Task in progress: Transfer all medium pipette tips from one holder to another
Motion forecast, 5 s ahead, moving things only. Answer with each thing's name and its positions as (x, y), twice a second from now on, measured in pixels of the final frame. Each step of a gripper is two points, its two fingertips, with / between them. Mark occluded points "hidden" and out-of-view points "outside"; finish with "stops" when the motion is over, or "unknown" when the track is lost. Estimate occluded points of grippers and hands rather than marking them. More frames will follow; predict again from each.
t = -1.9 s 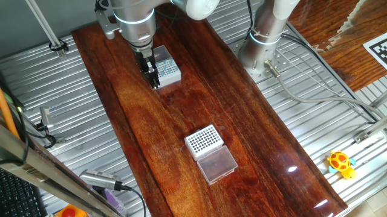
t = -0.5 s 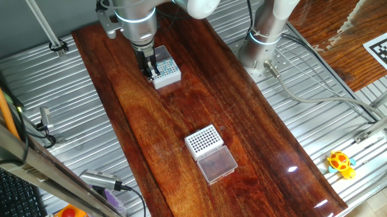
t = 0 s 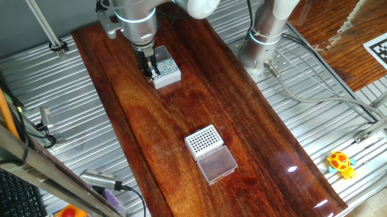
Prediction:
gripper: (150, 79)/(150, 79) (151, 78)/(151, 78) (153, 78)/(153, 78) (152, 78)/(152, 78) (152, 78)/(152, 78) (152, 77)/(152, 77) (152, 76)/(149, 74) (155, 74)/(151, 72) stops

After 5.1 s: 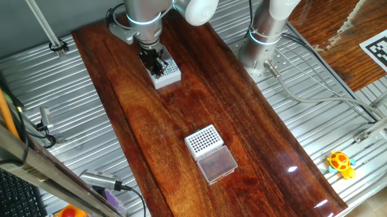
translucent blue pipette tip: (157, 74) (157, 74) (158, 74) (159, 77) (161, 81) (163, 84) (171, 96) (172, 96) (180, 102) (191, 109) (205, 120)
gripper: (157, 76)/(153, 74) (156, 75)/(155, 74) (157, 73)/(156, 72) (158, 67)/(157, 66) (157, 67)/(156, 67) (165, 83)/(164, 82) (172, 91)/(172, 90) (173, 91)/(172, 90) (173, 91)/(171, 90) (184, 100)/(183, 99) (206, 115)/(205, 114)

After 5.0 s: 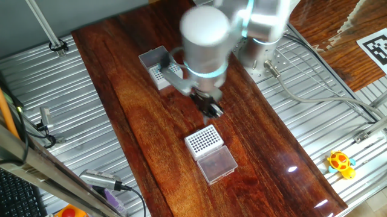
translucent blue pipette tip: (205, 120) (211, 125) (212, 125) (215, 129) stops
gripper: (206, 115)/(205, 114) (212, 123)/(211, 122) (214, 124)/(213, 123) (218, 128)/(216, 127) stops

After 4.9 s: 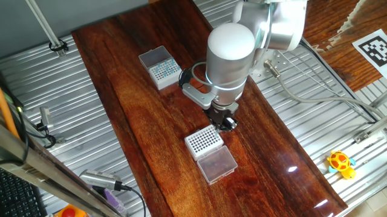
gripper: (219, 129)/(217, 128) (218, 130)/(217, 129) (218, 132)/(216, 131) (218, 133)/(216, 132) (218, 133)/(216, 132) (218, 133)/(216, 132) (218, 133)/(216, 132) (217, 133)/(216, 132) (220, 136)/(215, 132) (215, 127)/(210, 124) (207, 112)/(203, 109)

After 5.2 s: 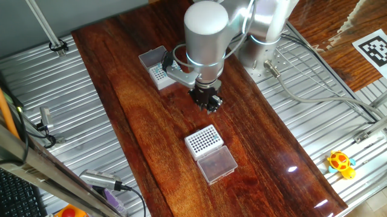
gripper: (207, 111)/(203, 108) (207, 112)/(203, 109) (193, 100)/(189, 97) (176, 86)/(172, 84) (168, 77)/(164, 75) (156, 67)/(153, 66) (156, 69)/(152, 67) (158, 69)/(154, 67) (158, 71)/(154, 69) (156, 69)/(155, 68) (155, 63)/(154, 62)

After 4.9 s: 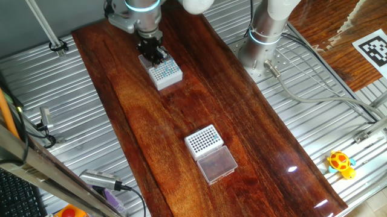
translucent blue pipette tip: (157, 67) (164, 76) (171, 86) (179, 94) (187, 97) (200, 103) (214, 115) (215, 122) (215, 124) (213, 125) (213, 128)
gripper: (155, 66)/(154, 66) (155, 64)/(153, 64) (167, 79)/(166, 78) (178, 89)/(177, 88) (178, 90)/(177, 89) (197, 98)/(196, 97) (215, 113)/(213, 112) (218, 120)/(217, 119) (217, 121)/(216, 120) (215, 124)/(214, 123) (214, 126)/(213, 125)

